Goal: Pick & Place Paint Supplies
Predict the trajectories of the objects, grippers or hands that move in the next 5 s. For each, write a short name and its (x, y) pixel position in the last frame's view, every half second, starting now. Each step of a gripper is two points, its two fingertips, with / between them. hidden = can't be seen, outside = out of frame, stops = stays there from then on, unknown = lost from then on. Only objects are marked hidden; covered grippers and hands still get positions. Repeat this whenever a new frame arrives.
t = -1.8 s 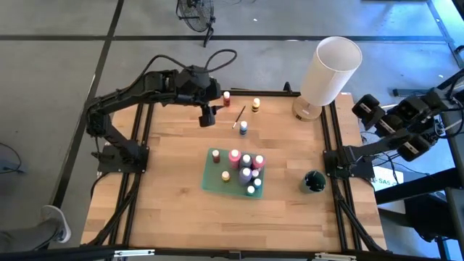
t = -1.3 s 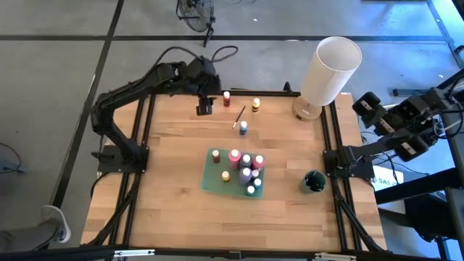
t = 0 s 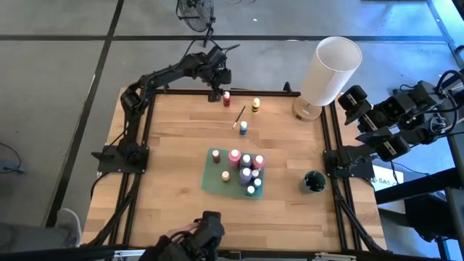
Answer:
red paint bottle with white cap: (227, 99) (227, 99) (227, 99) (227, 99) (227, 99) (227, 99) (226, 99) (226, 96) (225, 92) (224, 88) (225, 115)
robot's left gripper: (225, 85)/(225, 94) (228, 86)/(228, 95) (229, 89)/(228, 98) (228, 91)/(228, 99) (228, 91)/(228, 100) (229, 93)/(229, 100) (228, 94)/(228, 98) (224, 94)/(224, 98) (226, 83)/(226, 89) (224, 80)/(225, 86) (225, 106)/(227, 111)
robot's right gripper: (355, 137)/(345, 124) (354, 138)/(344, 124) (351, 139)/(340, 126) (349, 140)/(338, 127) (348, 141)/(338, 128) (348, 141)/(338, 128) (348, 141)/(337, 128) (346, 142)/(336, 129) (353, 140)/(343, 127) (357, 116)/(351, 103) (377, 111)/(371, 98)

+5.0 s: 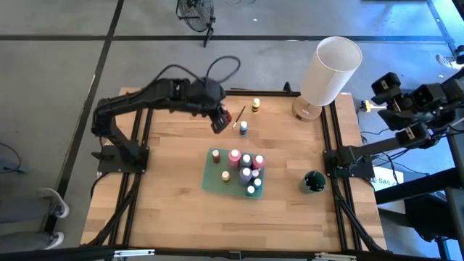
robot's left gripper: (225, 106)/(227, 111) (219, 138)/(223, 142) (212, 160)/(218, 162) (216, 159)/(221, 162) (212, 164)/(218, 166) (212, 165)/(218, 167) (212, 173)/(218, 174) (214, 177)/(219, 179) (214, 179)/(221, 181) (213, 179)/(220, 182) (209, 179)/(217, 182)
robot's right gripper: (377, 111)/(371, 98) (373, 113)/(368, 100) (361, 116)/(356, 104) (358, 115)/(353, 104) (359, 119)/(353, 109) (361, 126)/(354, 115) (360, 127)/(353, 117) (359, 127)/(353, 117) (359, 128)/(352, 117) (360, 127)/(353, 116) (368, 126)/(360, 115)

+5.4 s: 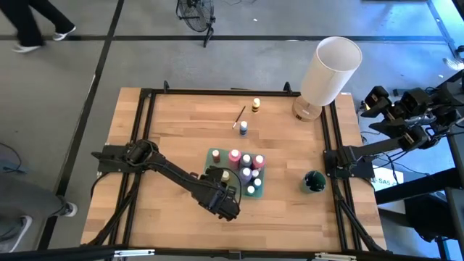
robot's left gripper: (209, 179)/(217, 181) (205, 172)/(214, 175) (208, 161)/(218, 165) (206, 130)/(217, 135) (207, 111)/(216, 118) (216, 84)/(220, 95) (210, 81)/(215, 87) (224, 86)/(226, 93) (230, 84)/(233, 91) (239, 84)/(244, 92) (232, 79)/(238, 89)
robot's right gripper: (368, 126)/(360, 115) (367, 127)/(359, 116) (365, 128)/(357, 118) (362, 132)/(355, 122) (356, 119)/(351, 109) (354, 142)/(344, 130) (356, 131)/(349, 117) (393, 97)/(389, 82) (405, 98)/(403, 83) (405, 98)/(404, 83) (405, 95)/(406, 80)

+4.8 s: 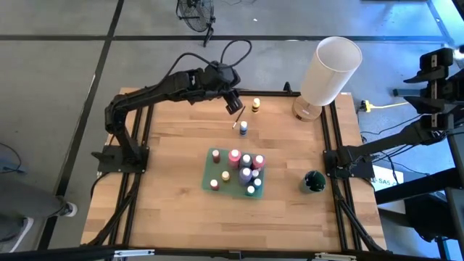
robot's left gripper: (235, 80)/(240, 89) (230, 79)/(237, 91) (226, 81)/(233, 94) (230, 83)/(235, 97) (231, 80)/(239, 90) (241, 109)/(251, 113) (236, 109)/(247, 112) (237, 111)/(248, 115) (239, 118)/(251, 121) stops
robot's right gripper: (403, 97)/(403, 81) (402, 89)/(404, 74) (402, 88)/(404, 73) (399, 96)/(397, 81) (390, 100)/(386, 88) (397, 109)/(391, 96) (390, 115)/(385, 101) (388, 116)/(383, 102) (386, 117)/(382, 103) (384, 119)/(380, 106) (384, 119)/(379, 106)

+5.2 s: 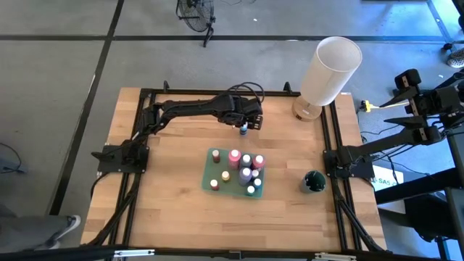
blue paint bottle with white cap: (244, 128) (244, 128) (244, 128) (244, 128) (244, 128) (244, 128) (244, 129) (244, 131) (230, 123) hidden hidden
robot's left gripper: (239, 122)/(250, 124) (239, 122)/(250, 124) (238, 123)/(250, 125) (238, 124)/(250, 125) (239, 125)/(249, 126) (241, 125)/(248, 126) (242, 124)/(247, 125) (243, 126)/(247, 128) (229, 116)/(234, 117) (207, 129)/(213, 131) (205, 157)/(210, 160)

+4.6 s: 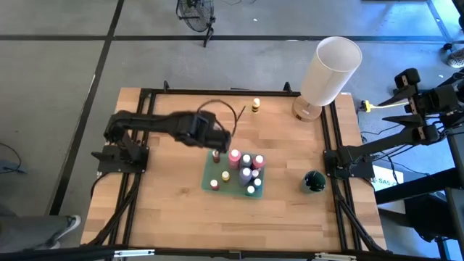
robot's left gripper: (206, 135)/(212, 137) (205, 159)/(210, 162) (214, 160)/(219, 164) (213, 165)/(217, 169) (215, 166)/(220, 169) (217, 170)/(221, 173) (216, 169)/(221, 173) (214, 169)/(220, 173) (209, 164)/(216, 170) (220, 149)/(227, 156) (220, 117)/(228, 123)
robot's right gripper: (381, 119)/(377, 105) (371, 119)/(365, 107) (385, 152)/(369, 142) (377, 158)/(361, 149) (377, 158)/(361, 149) (376, 158)/(361, 149) (374, 158)/(358, 149) (373, 158)/(357, 149) (368, 160)/(352, 151) (368, 160)/(353, 150) (395, 153)/(378, 143)

